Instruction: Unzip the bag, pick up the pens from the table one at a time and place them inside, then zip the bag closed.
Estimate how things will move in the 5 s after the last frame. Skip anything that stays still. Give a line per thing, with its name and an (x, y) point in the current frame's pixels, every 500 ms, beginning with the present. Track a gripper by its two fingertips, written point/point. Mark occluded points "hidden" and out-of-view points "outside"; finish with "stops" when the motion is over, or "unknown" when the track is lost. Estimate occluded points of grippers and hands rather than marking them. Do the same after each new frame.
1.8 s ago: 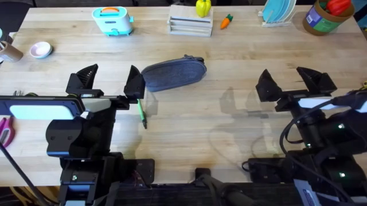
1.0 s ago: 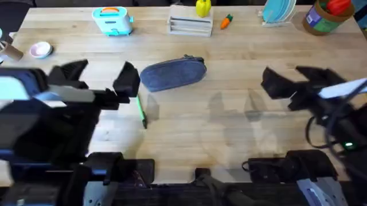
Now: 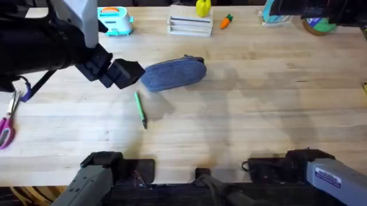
robot's left gripper: (110, 30)/(139, 60) (131, 40)/(144, 69) (140, 50)/(148, 71) (144, 59)/(151, 77) (152, 65)/(158, 82) (155, 72)/(155, 72) stops
robot's right gripper: (274, 9)/(304, 12) (274, 6)/(306, 7) (274, 5)/(306, 6) (274, 5)/(306, 5) (275, 1)/(308, 1) (275, 2)/(307, 3) (200, 13)/(221, 20) (178, 40)/(197, 42) (177, 56)/(192, 48) (178, 60)/(192, 53) (180, 60)/(191, 55)

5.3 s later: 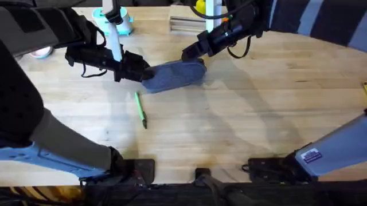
robot's left gripper: (155, 72)/(155, 72) (155, 72)/(155, 72) (154, 72)/(155, 72) (154, 72)/(154, 72) (153, 72)/(153, 72) (153, 72)/(153, 72) (154, 72)/(154, 72) (154, 72)/(154, 73) (151, 64)/(156, 82) (124, 33)/(133, 61) (124, 37)/(133, 64)
robot's right gripper: (183, 59)/(189, 56) (186, 57)/(186, 57) (184, 52)/(184, 52) (171, 58)/(171, 58) (149, 56)/(149, 56) (140, 60)/(140, 60) (145, 57)/(165, 47) (178, 35)/(199, 23) (178, 29)/(198, 14) (169, 50)/(172, 16) (167, 40)/(166, 20)

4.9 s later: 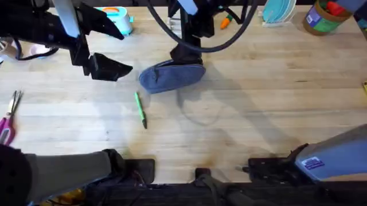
robot's left gripper: (124, 37)/(133, 64) (125, 39)/(133, 66) (126, 37)/(135, 64) (126, 36)/(135, 63) (126, 35)/(135, 63) (126, 35)/(135, 63) (126, 35)/(135, 62) (124, 38)/(137, 59) (106, 36)/(127, 63) (94, 57)/(124, 78) (87, 73)/(119, 67)
robot's right gripper: (169, 51)/(167, 16) (171, 36)/(171, 36) (171, 64)/(171, 64) (170, 69)/(170, 69) (168, 81)/(168, 69) (167, 85)/(168, 64) (167, 75)/(171, 54) (179, 43)/(187, 17) (214, 13)/outside (245, 9)/outside (243, 18)/outside

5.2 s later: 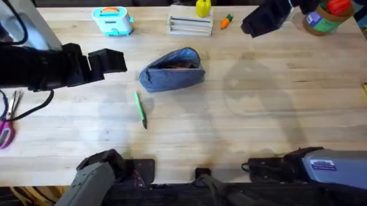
green pen: (141, 110) (141, 110) (141, 110) (141, 110) (141, 110) (141, 110) (137, 111) (133, 91) (155, 49) (188, 41) (182, 61)
robot's left gripper: (92, 75)/(122, 67) (107, 84)/(134, 76) (125, 104)/(153, 99) (124, 107)/(151, 101) (123, 115)/(149, 108) (133, 116)/(147, 111) (138, 113)/(139, 113) (130, 96)/(130, 96) (155, 37)/(155, 37) (196, 47)/(196, 47) (181, 67)/(181, 67)
robot's right gripper: (242, 25)/outside (253, 39)/(278, 13) (243, 55)/(265, 36) (240, 50)/(263, 33) (240, 50)/(263, 33) (237, 50)/(259, 33) stops

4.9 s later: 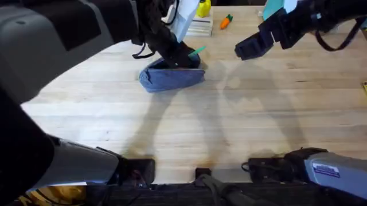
green pen: (185, 58) (171, 73) (172, 76) (173, 75) (174, 75) (174, 75) (174, 75) (174, 75) hidden hidden hidden
robot's left gripper: (186, 60)/(186, 60) (170, 74)/(170, 74) (163, 64)/(175, 84) (153, 55)/(169, 79) (132, 46)/(152, 71) (116, 46)/(133, 71) (120, 60)/(125, 85) (131, 66)/(131, 89) (133, 71)/(133, 92) (124, 67)/(127, 88) (125, 68)/(128, 89)
robot's right gripper: (237, 49)/(259, 32) (237, 49)/(259, 32) (237, 49)/(259, 32) (237, 50)/(259, 33) (237, 53)/(259, 36) (216, 50)/(241, 41) (151, 46)/(183, 44) (131, 64)/(165, 67) (123, 76)/(154, 80) (125, 73)/(153, 77) (135, 73)/(148, 75)

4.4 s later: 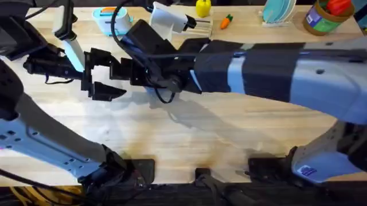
robot's left gripper: (124, 68)/(127, 88) (125, 68)/(128, 89) (125, 68)/(128, 89) (125, 68)/(128, 89) (130, 66)/(132, 87) (143, 62)/(145, 83) (152, 61)/(154, 76) (153, 68)/(153, 68) stops
robot's right gripper: (124, 74)/(153, 78) (134, 73)/(148, 75) (147, 75)/(148, 75) (147, 73)/(147, 73) (142, 61)/(142, 61) (140, 58)/(141, 58) (141, 58)/(141, 58) (151, 56)/(151, 56) (183, 47)/(183, 47) (223, 28)/(223, 28) (206, 14)/(230, 19)

